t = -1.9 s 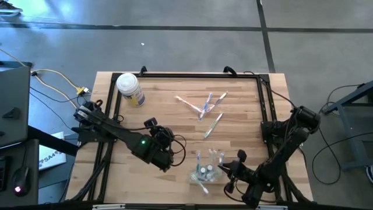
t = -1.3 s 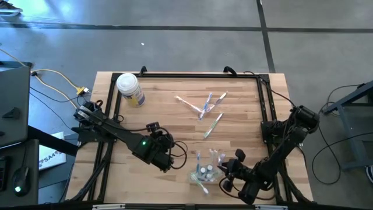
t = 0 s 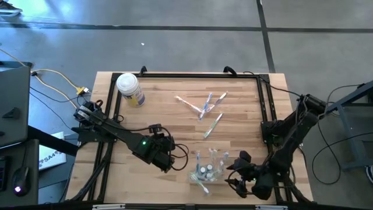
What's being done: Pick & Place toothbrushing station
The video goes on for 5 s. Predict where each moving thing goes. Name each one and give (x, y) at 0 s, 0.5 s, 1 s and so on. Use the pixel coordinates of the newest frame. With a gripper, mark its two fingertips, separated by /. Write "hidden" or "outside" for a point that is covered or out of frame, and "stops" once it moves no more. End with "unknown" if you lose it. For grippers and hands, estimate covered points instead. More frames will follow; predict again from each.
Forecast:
robot's left gripper: (166, 139)/(167, 144) (170, 124)/(170, 130) (181, 107)/(180, 112) (184, 93)/(183, 97) (188, 97)/(186, 100) (186, 99)/(184, 103) (185, 99)/(183, 102) (181, 102)/(180, 102) (171, 104)/(171, 104) (167, 123)/(167, 123) (169, 140)/(169, 140)
robot's right gripper: (225, 180)/(227, 169) (236, 176)/(237, 165) (238, 151)/(241, 139) (234, 125)/(240, 114) (234, 114)/(241, 104) (234, 112)/(240, 102) (233, 111)/(240, 101) (232, 115)/(238, 105) (233, 122)/(238, 112) (238, 139)/(241, 128) (236, 148)/(240, 136)

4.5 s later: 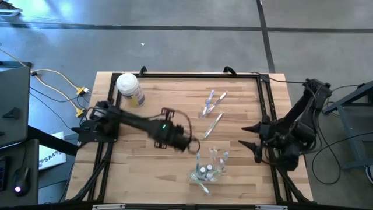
pink wrapped toothbrush: hidden hidden (185, 159) (189, 154) (194, 148) (199, 144) (202, 139) (203, 139) (206, 135) (206, 136) (207, 142)
robot's left gripper: (167, 123)/(167, 123) (169, 140)/(169, 140) (185, 156)/(184, 156) (187, 149)/(187, 149) (194, 142)/(193, 142) (199, 136)/(199, 136) (202, 133)/(202, 133) (203, 133)/(203, 133) (206, 130)/(206, 130) (205, 130)/(205, 130) (205, 138)/(204, 138)
robot's right gripper: (238, 139)/(241, 128) (236, 148)/(240, 136) (235, 150)/(238, 139) (234, 150)/(238, 139) (232, 158)/(234, 145) (219, 151)/(222, 139) (210, 147)/(212, 136) (207, 150)/(207, 138) (205, 150)/(204, 138) (203, 147)/(203, 142) (204, 146)/(204, 144)

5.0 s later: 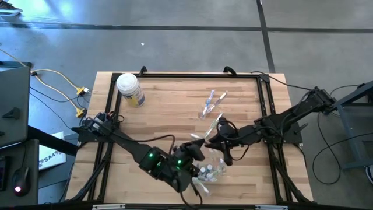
pink wrapped toothbrush: (207, 142) (207, 143) (220, 131) (223, 141) (226, 152) (226, 153) (226, 153) (226, 152) (223, 155) (215, 162) (205, 168)
robot's left gripper: (205, 138)/(204, 138) (208, 138)/(204, 140) (204, 146)/(202, 149) (201, 133)/(203, 141) (214, 143)/(214, 154) (225, 150)/(224, 162) (227, 150)/(225, 161) (228, 148)/(227, 159) (228, 152)/(228, 153) (225, 155)/(225, 155) (208, 165)/(208, 166)
robot's right gripper: (204, 146)/(204, 144) (204, 145)/(204, 144) (213, 133)/(213, 131) (223, 144)/(223, 142) (228, 155)/(228, 153) (223, 150)/(223, 149) (222, 151)/(223, 150) (221, 151)/(221, 149) (221, 151)/(221, 149) (226, 152)/(230, 142) (240, 164)/(245, 149)

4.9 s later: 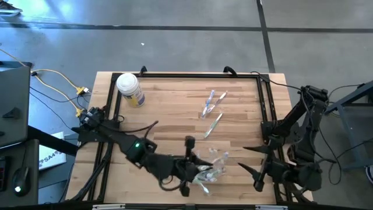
pink wrapped toothbrush: (209, 167) (191, 170) (192, 173) (193, 174) (193, 173) (191, 173) stops
green wrapped toothbrush: (199, 183) (199, 183) (199, 183) (199, 182) (196, 182) (192, 182) stops
robot's left gripper: (214, 166)/(214, 166) (193, 164)/(193, 164) (194, 166)/(194, 167) (194, 169)/(194, 169) (191, 167)/(191, 167) (188, 166)/(188, 167) (187, 165)/(188, 169) (187, 164)/(190, 172) (193, 165)/(194, 173) (201, 153)/(202, 163) (195, 147)/(197, 157)
robot's right gripper: (238, 163)/(243, 148) (242, 164)/(246, 150) (241, 164)/(246, 149) (241, 164)/(246, 149) (241, 163)/(245, 149) (237, 159)/(243, 145) (236, 157)/(242, 144) (236, 158)/(242, 145) (237, 160)/(242, 147) (248, 147)/(249, 132) (253, 119)/(252, 106)

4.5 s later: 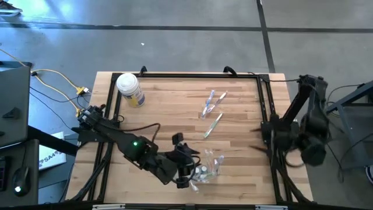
robot's left gripper: (201, 153)/(202, 163) (195, 147)/(197, 157) (195, 147)/(197, 157) (193, 147)/(196, 157) (192, 148)/(195, 158) (190, 150)/(192, 160) (189, 150)/(191, 159) (189, 148)/(192, 157) (189, 146)/(193, 156) stops
robot's right gripper: (248, 147)/(249, 132) (253, 119)/(252, 106) (244, 122)/(243, 110) (230, 116)/(228, 106) (227, 107)/(226, 100) (223, 112)/(221, 104) (219, 116)/(217, 108) (217, 118)/(216, 109) (217, 122)/(215, 113) (218, 126)/(215, 117) (217, 124)/(216, 120)

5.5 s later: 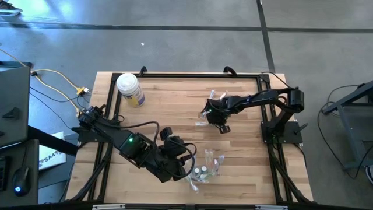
green wrapped toothbrush: (209, 123) (217, 124) (225, 124) (233, 133) (234, 134) (233, 135) (231, 135) (229, 135) (217, 145) (199, 175) (186, 183)
robot's left gripper: (189, 145)/(192, 154) (189, 145)/(192, 154) (188, 138)/(191, 147) (201, 128)/(204, 137) (222, 132)/(223, 143) (229, 133)/(230, 143) (229, 136)/(229, 140) (229, 137)/(229, 138) (224, 146)/(224, 148) (202, 172)/(202, 173) (188, 181)/(188, 183)
robot's right gripper: (216, 123)/(216, 122) (224, 122)/(223, 121) (228, 123)/(228, 122) (224, 134)/(224, 133) (225, 136)/(225, 135) (225, 136)/(224, 135) (224, 137)/(223, 136) (224, 136)/(222, 132) (225, 134)/(223, 122) (235, 146)/(231, 134) (237, 156)/(233, 143)

